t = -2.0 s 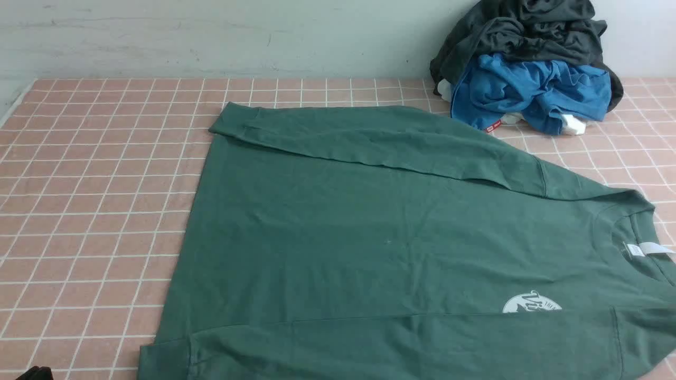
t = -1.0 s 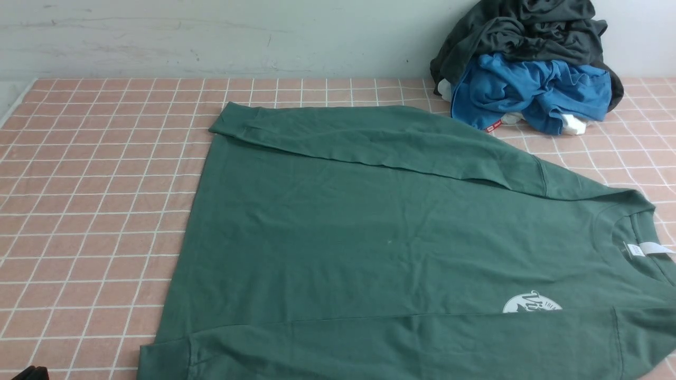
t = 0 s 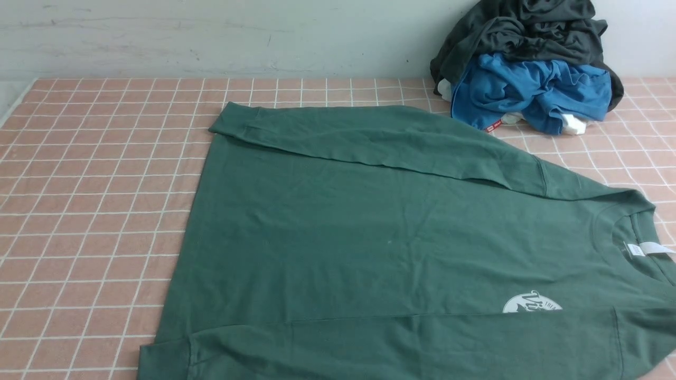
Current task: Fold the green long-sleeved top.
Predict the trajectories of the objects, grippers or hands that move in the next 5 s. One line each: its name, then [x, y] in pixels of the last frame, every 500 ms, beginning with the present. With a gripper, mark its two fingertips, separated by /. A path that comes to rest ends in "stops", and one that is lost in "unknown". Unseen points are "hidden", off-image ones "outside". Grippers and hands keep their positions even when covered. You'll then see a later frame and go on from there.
robot's left gripper: outside [35, 228]/[35, 228] [139, 358]/[139, 358] [145, 353]/[178, 354] [138, 353]/[179, 355] [159, 340]/[159, 340] [139, 355]/[165, 359] [146, 365]/[170, 369] [152, 345]/[157, 345] [143, 347]/[169, 350] [150, 304]/[152, 305]
robot's right gripper: outside outside [593, 328]/[593, 328] [527, 306]/[528, 305] [525, 305]/[526, 305] [524, 305]/[524, 305] [520, 311]/[521, 311] [511, 308]/[511, 308] [510, 309]/[511, 308] [510, 311]/[511, 311] [512, 319]/[512, 319]

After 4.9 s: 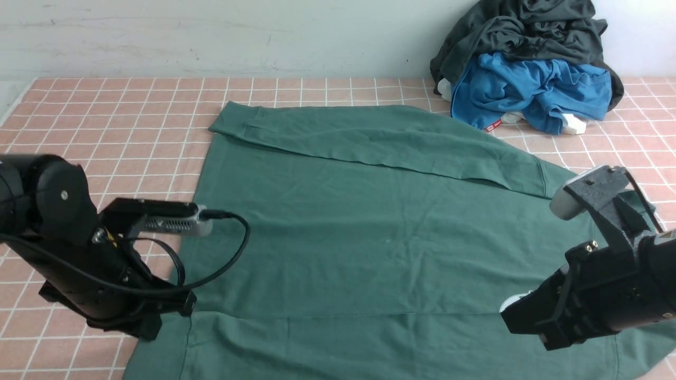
robot's left gripper: [151, 333]/[153, 333] [172, 183]/[173, 184] [208, 166]/[217, 168] [203, 126]/[236, 127] [214, 122]/[238, 115] [225, 120]/[225, 120] [218, 130]/[218, 130] [238, 58]/[238, 58] [217, 105]/[217, 105] [215, 138]/[215, 138] [202, 135]/[202, 135]
robot's right gripper: [512, 319]/[512, 319] [516, 313]/[517, 313] [542, 305]/[543, 305] [541, 297]/[542, 296] [528, 302]/[529, 302] [528, 302]/[529, 302] [528, 303]/[528, 302] [563, 293]/[564, 292] [555, 175]/[581, 170] [528, 196]/[552, 194] [554, 197]/[554, 197]

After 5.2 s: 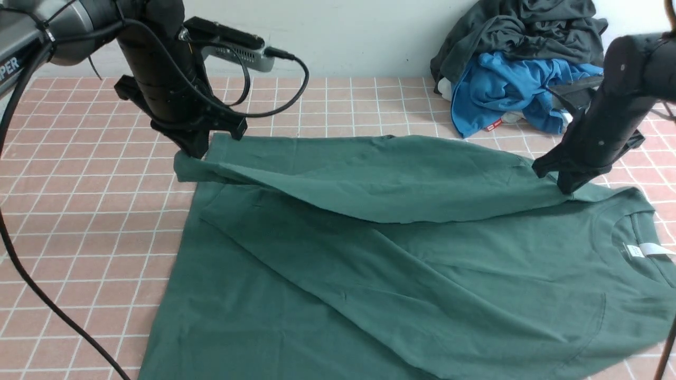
robot's left gripper: [197, 147]/[197, 147] [181, 244]/[182, 244] [159, 229]/[165, 232] [132, 241]/[139, 243] [125, 263]/[132, 265] [129, 250]/[136, 252] [127, 252]/[135, 254] [143, 261]/[150, 263] [147, 245]/[154, 248] [190, 267]/[225, 273] [221, 265]/[224, 265]
robot's right gripper: [564, 190]/[564, 190] [578, 190]/[578, 190] [606, 136]/[607, 136] [609, 158]/[612, 157] [552, 201]/[574, 195] [555, 153]/[555, 152] [556, 154]/[570, 146] [457, 151]/[470, 145] [471, 131]/[478, 128] [485, 11]/[495, 9] [482, 20]/[492, 18]

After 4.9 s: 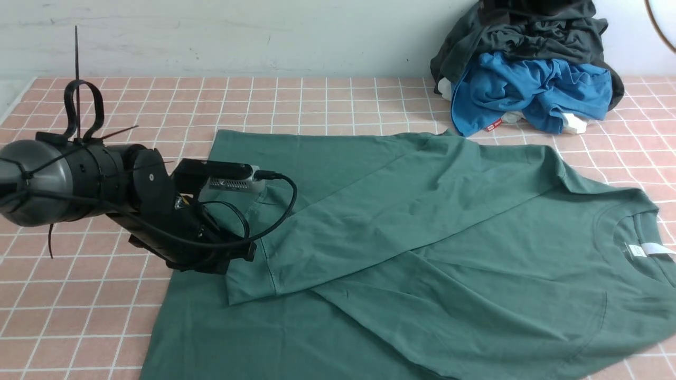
robot's left gripper: [218, 266]/[227, 267] [231, 254]/[232, 254] [222, 266]/[246, 269] [223, 243]/[223, 243] [172, 246]/[185, 251] [134, 307]/[175, 331] [144, 375]/outside outside outside outside outside
robot's right gripper: [483, 18]/[493, 16] [475, 44]/[485, 42] [475, 45]/[484, 43] [475, 44]/[484, 42] [477, 22]/[486, 20] outside [478, 289]/[479, 289] [459, 257]/[459, 257] [458, 258]/[458, 258] [456, 265]/[456, 264] [576, 254]/[576, 253]

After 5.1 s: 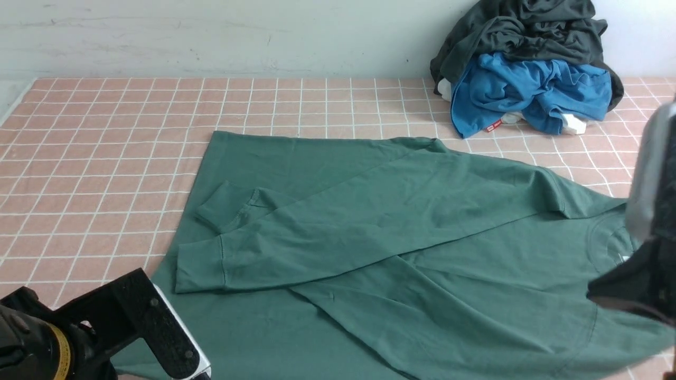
green long-sleeved top: [392, 268] [393, 269] [395, 254] [398, 216] [410, 201] [418, 195] [418, 195] [418, 195] [418, 195] [418, 195] [428, 195]
robot's left gripper: [93, 377]/[94, 378] [115, 370]/[116, 371] [108, 370]/[109, 371] [139, 192]/[142, 193] [204, 118]/[206, 119] [189, 82]/[211, 90] [218, 106]/[238, 116] outside [8, 157]/[8, 157] [15, 270]/[15, 270] [17, 257]/[17, 257]
robot's right gripper: [596, 287]/[596, 286] outside/[611, 340] [619, 356]/[619, 354] [602, 212]/[603, 211] [563, 154]/[565, 152] [548, 115]/[570, 107] [411, 194]/[411, 194] [447, 119]/[448, 118] [564, 64]/[566, 63] [634, 182]/[666, 183] [613, 225]/[641, 231]

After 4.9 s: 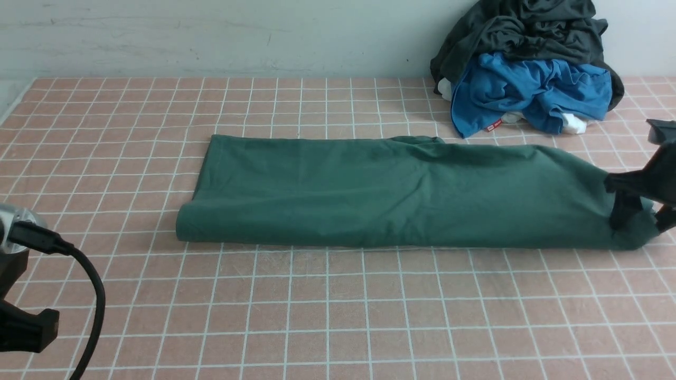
green long-sleeved top: [417, 195] [471, 195] [437, 190] [406, 193] [401, 196] stops
robot's left gripper: [17, 256]/[17, 256] [16, 258]/[16, 258] [18, 256]/[18, 256] [18, 255]/[18, 255] [13, 254]/[13, 254] outside outside stops
robot's right gripper: [614, 228]/[651, 234] outside [530, 105]/[533, 105] [323, 164]/[331, 163] [313, 125]/[334, 119] [277, 217]/[277, 217] [365, 36]/[365, 36] [521, 125]/[521, 125] [581, 364]/[581, 364] outside outside

